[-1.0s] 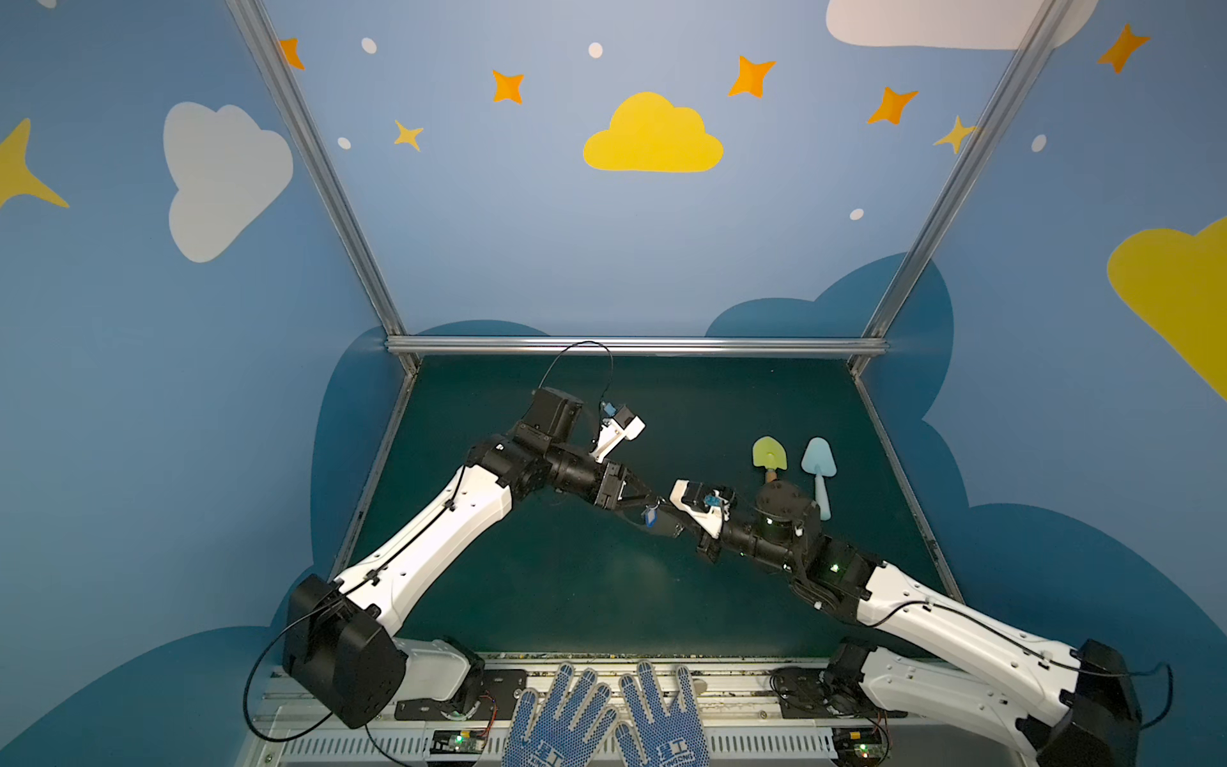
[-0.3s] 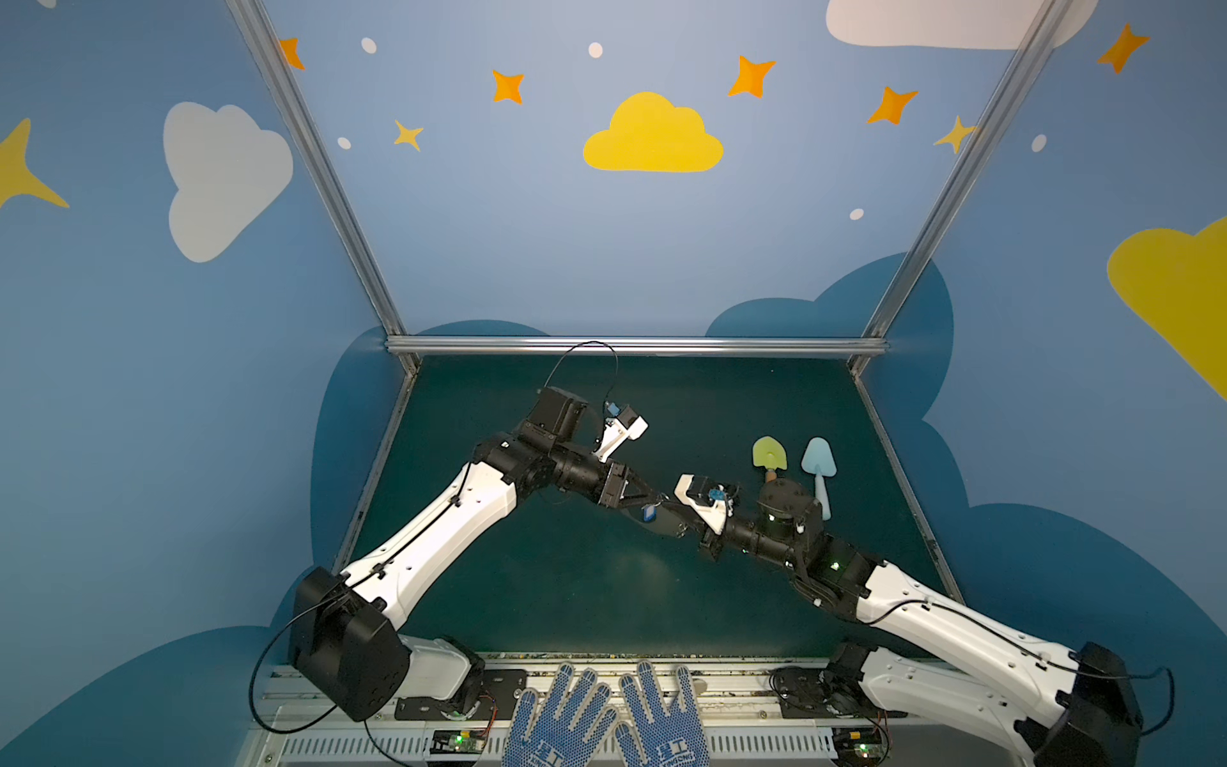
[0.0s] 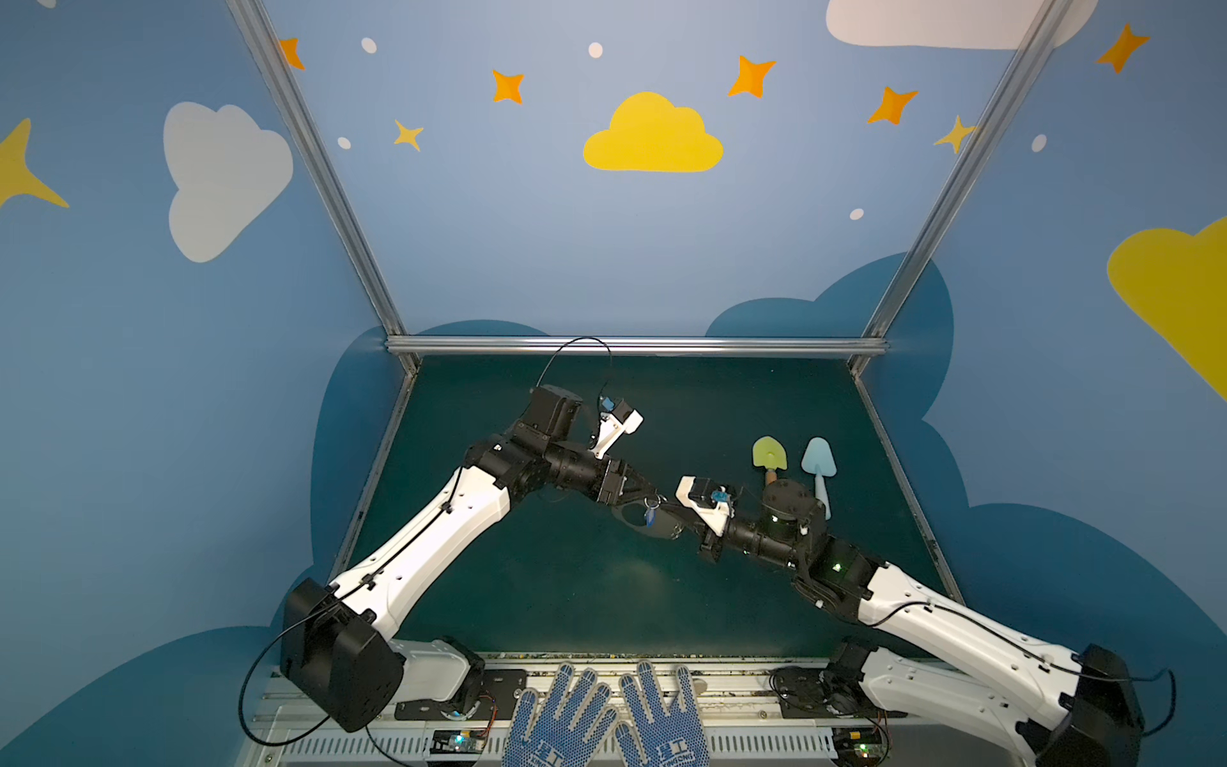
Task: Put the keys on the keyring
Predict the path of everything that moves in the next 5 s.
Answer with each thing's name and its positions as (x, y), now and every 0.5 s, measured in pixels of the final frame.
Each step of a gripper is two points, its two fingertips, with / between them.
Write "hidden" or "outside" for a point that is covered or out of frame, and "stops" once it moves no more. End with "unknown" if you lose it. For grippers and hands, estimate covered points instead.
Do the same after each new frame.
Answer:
grey metal keyring plate: (646, 516) (642, 520) (644, 520) (642, 518) (650, 512) (656, 512) (656, 510) (661, 514) (638, 490) (659, 475) (656, 488)
key with blue tag: (650, 514) (648, 518) (652, 514) (660, 514) (658, 504) (660, 496) (666, 490) (677, 477) (672, 464) (684, 471) (683, 475)
left gripper: (650, 493)/(644, 502) (654, 495)/(650, 502) (656, 491)/(652, 499) (650, 487)/(646, 495) (646, 483)/(642, 491) (631, 490)/(629, 500) (635, 484)/(628, 497) (644, 495)/(640, 504) (633, 468)/(630, 474) (658, 446)/(653, 456) (643, 450)/(628, 466)
right gripper: (661, 500)/(660, 506) (663, 500)/(661, 506) (663, 499)/(661, 504) (665, 499)/(663, 504) (665, 491)/(663, 497) (673, 487)/(672, 492) (679, 478)/(679, 484) (686, 456)/(686, 464) (699, 453)/(699, 465) (716, 465)/(720, 482) (719, 471)/(725, 490)

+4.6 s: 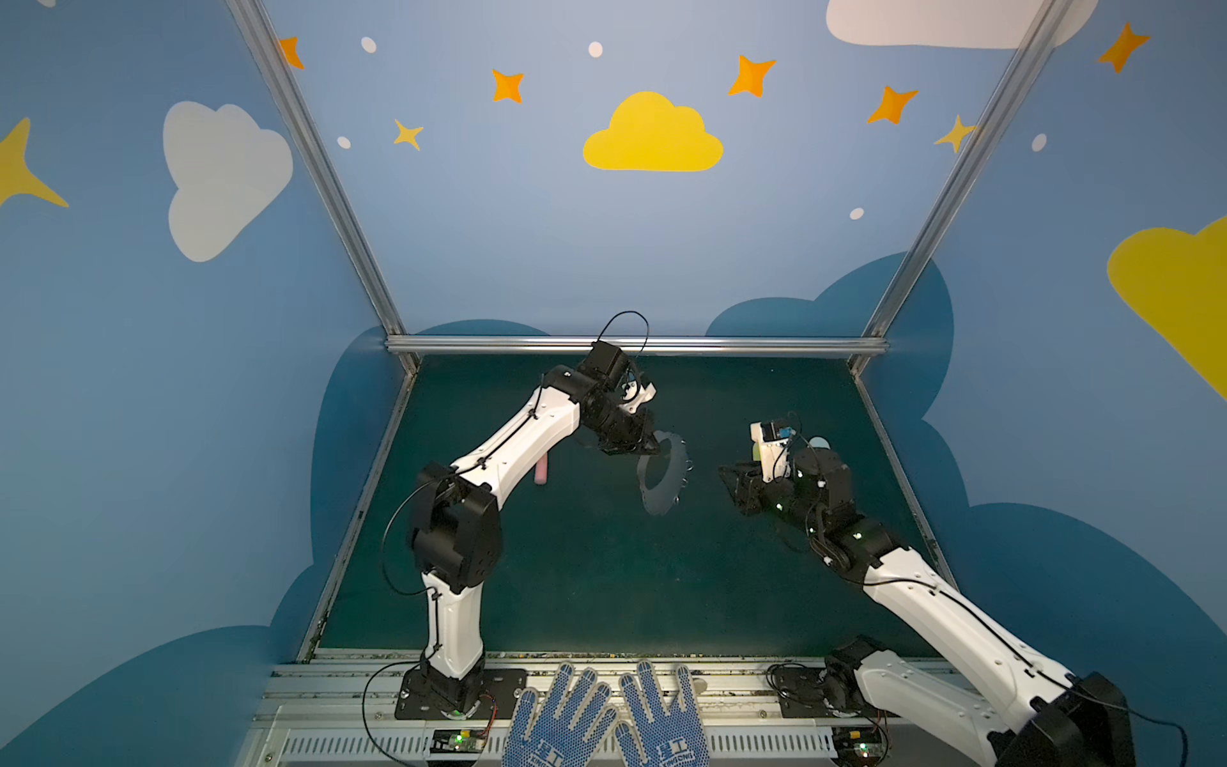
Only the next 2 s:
grey metal keyring plate: (663, 472) (654, 492) (646, 512) (640, 523) (640, 523)
left gripper: (663, 441)/(658, 453) (638, 452)/(621, 469) (612, 463)/(584, 485) (576, 465)/(551, 490) (526, 455)/(523, 480)
right gripper: (719, 468)/(725, 485) (719, 472)/(725, 491) (719, 475)/(726, 497) (734, 476)/(741, 500) (773, 472)/(777, 497)

